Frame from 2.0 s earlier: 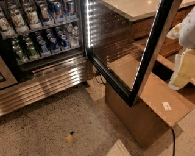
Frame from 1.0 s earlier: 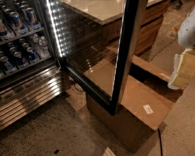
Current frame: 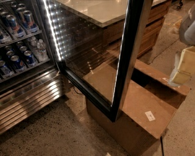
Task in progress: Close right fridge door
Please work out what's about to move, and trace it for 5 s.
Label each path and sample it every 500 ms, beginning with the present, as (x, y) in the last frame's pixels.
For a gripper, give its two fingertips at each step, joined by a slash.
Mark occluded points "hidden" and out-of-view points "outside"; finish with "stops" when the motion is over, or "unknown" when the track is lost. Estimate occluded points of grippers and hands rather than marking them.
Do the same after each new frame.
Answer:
steel-framed glass fridge door: (101, 47) (101, 47) (101, 47) (101, 47) (101, 47) (101, 47) (101, 47) (110, 48) (136, 51) (106, 50) (128, 45)
robot gripper: (172, 85)/(171, 31) (165, 82)/(163, 37) (159, 85)/(154, 50) (155, 80)/(150, 48) (145, 65)/(141, 44) (141, 65)/(138, 44) (138, 64)/(135, 44) (135, 64)/(135, 43) (134, 64)/(139, 41) (135, 64)/(141, 42) (135, 64)/(141, 42)

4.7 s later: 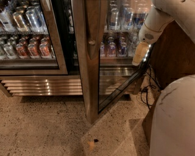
steel-framed glass fridge door: (110, 46) (137, 44) (146, 44) (147, 45) (147, 45) (147, 47) (155, 51) (148, 51) (147, 50) (149, 49) (149, 49)
robot gripper: (135, 64)/(141, 42) (135, 65)/(141, 42) (135, 65)/(141, 43) (135, 65)/(141, 43) (134, 64)/(140, 46) (136, 60)/(139, 53) (137, 58)/(139, 55) (137, 58)/(139, 56) (137, 58)/(138, 56) (136, 58)/(138, 56) (134, 59)/(136, 57)

